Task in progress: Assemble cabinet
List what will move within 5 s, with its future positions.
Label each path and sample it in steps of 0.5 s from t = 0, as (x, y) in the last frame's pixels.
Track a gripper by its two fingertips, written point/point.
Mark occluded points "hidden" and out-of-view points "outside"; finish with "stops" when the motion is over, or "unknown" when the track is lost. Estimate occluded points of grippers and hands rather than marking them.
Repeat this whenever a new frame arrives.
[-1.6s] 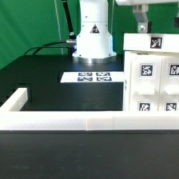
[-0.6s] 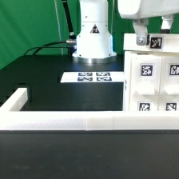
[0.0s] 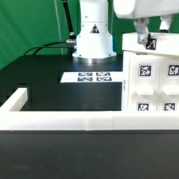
white cabinet top: (155, 43) (156, 44) (157, 44) (155, 44) (155, 44) (155, 44) (155, 44) (153, 44) (152, 44) stops
gripper: (145, 43)/(161, 39) (139, 42)/(164, 40) (141, 42)/(171, 41) (144, 41)/(174, 42) (148, 41)/(173, 43) (156, 41)/(170, 43) (161, 41)/(164, 44) (168, 40)/(165, 43) (170, 35)/(171, 38) (172, 29)/(175, 30) (162, 28)/outside

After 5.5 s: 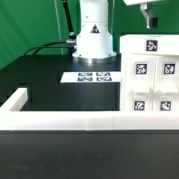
white cabinet top: (151, 44) (151, 44) (151, 44) (151, 44) (151, 44) (152, 45) (152, 45) (153, 45) (156, 45) (156, 45) (152, 45)
gripper: (155, 28)/outside (151, 27)/outside (153, 30)/outside (153, 31)/(175, 29) (149, 36)/(161, 32) (144, 45)/(159, 40) (145, 44)/(159, 41) (139, 43)/(162, 42) (137, 42)/(166, 42) (139, 42)/(170, 43) (140, 41)/(170, 44)

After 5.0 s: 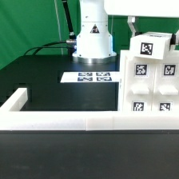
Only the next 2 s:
gripper: (140, 41)/(170, 44) (144, 43)/(169, 45) (150, 43)/(168, 45) (157, 42)/(165, 45) (161, 41)/(157, 44)

